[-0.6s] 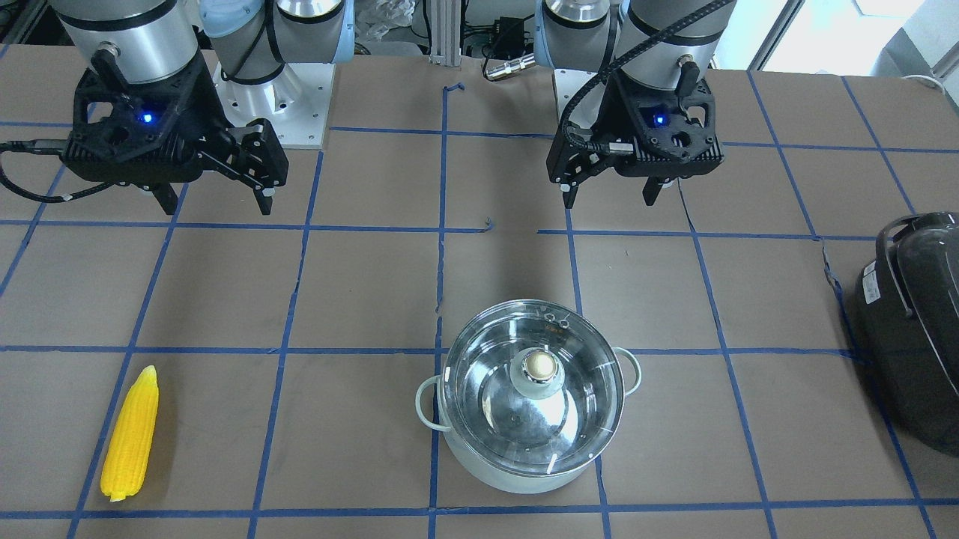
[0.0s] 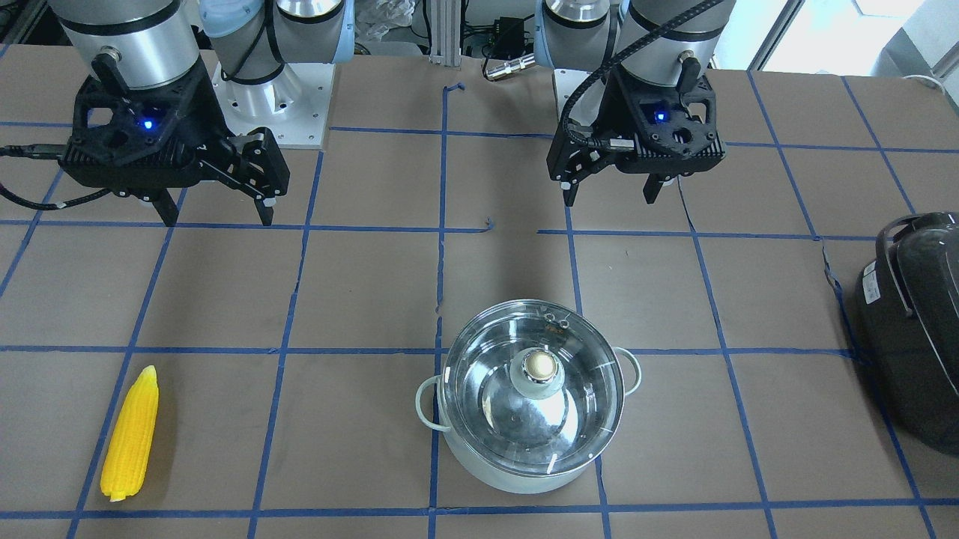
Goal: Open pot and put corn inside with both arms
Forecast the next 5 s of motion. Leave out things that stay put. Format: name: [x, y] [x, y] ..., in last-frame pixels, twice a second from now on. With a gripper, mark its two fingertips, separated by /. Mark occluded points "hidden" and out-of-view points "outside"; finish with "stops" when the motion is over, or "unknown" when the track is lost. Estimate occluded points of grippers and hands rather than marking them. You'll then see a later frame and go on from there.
yellow corn cob: [130, 434] [130, 434] [130, 434] [130, 434] [130, 434] [130, 434] [130, 434] [132, 434] [157, 432] [182, 430] [207, 428]
glass pot lid: [533, 383] [533, 383] [533, 383] [533, 383] [533, 383] [533, 383] [534, 383] [539, 381] [608, 375] [677, 369] [746, 362]
robot's left gripper: [644, 199]/[571, 201] [645, 201]/[572, 203] [642, 218]/[570, 221] [630, 307]/[560, 315] [581, 370]/[512, 377] [563, 378]/[501, 381] [566, 372]/[513, 374] [557, 375]/[521, 376] [618, 377]/[579, 378] [748, 369]/[711, 371] [777, 358]/[745, 359]
robot's right gripper: [268, 221]/[181, 222] [267, 221]/[180, 222] [252, 231]/[166, 232] [206, 288]/[124, 285] [203, 374]/[129, 371] [186, 419]/[120, 417] [161, 440]/[98, 440] [166, 447]/[105, 448] [156, 444]/[125, 444] [137, 432]/[112, 433] [228, 437]/[202, 441]

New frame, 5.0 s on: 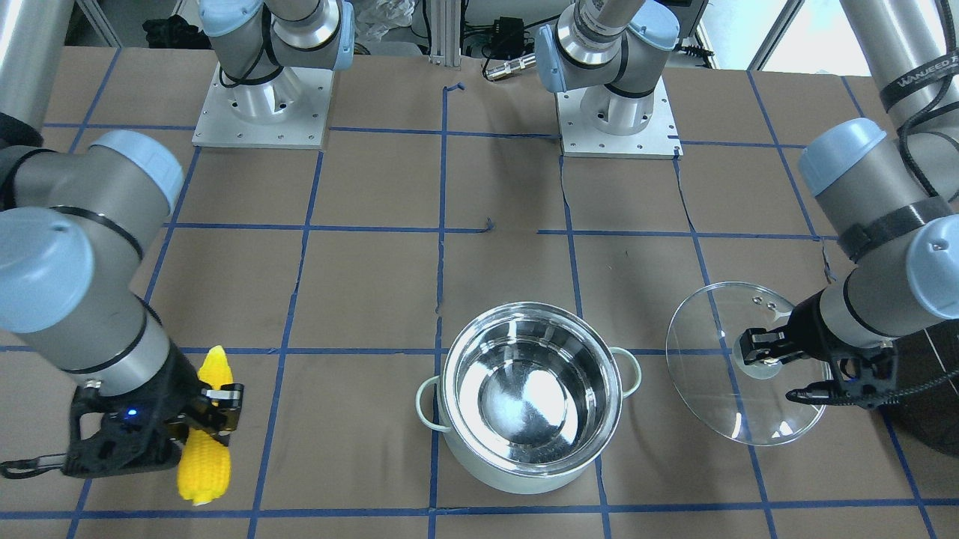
yellow corn cob: [207, 428] [337, 407] [468, 385] [532, 381] [528, 395] [528, 400] stops
glass pot lid: [746, 362] [738, 367] [729, 372] stops
robot's left gripper: [777, 358]/[745, 359] [761, 359]/[732, 359] [752, 364]/[722, 363] [775, 361]/[718, 359] [759, 308]/[694, 307] [700, 234]/[622, 234] [689, 207]/[609, 206] stops
robot's right gripper: [228, 437]/[202, 441] [389, 393]/[363, 394] [515, 358]/[491, 356] [551, 370]/[528, 368] [557, 366]/[507, 363] [537, 362]/[467, 360] [375, 344]/[300, 347] [280, 254]/[198, 259] [289, 184]/[203, 191] stops

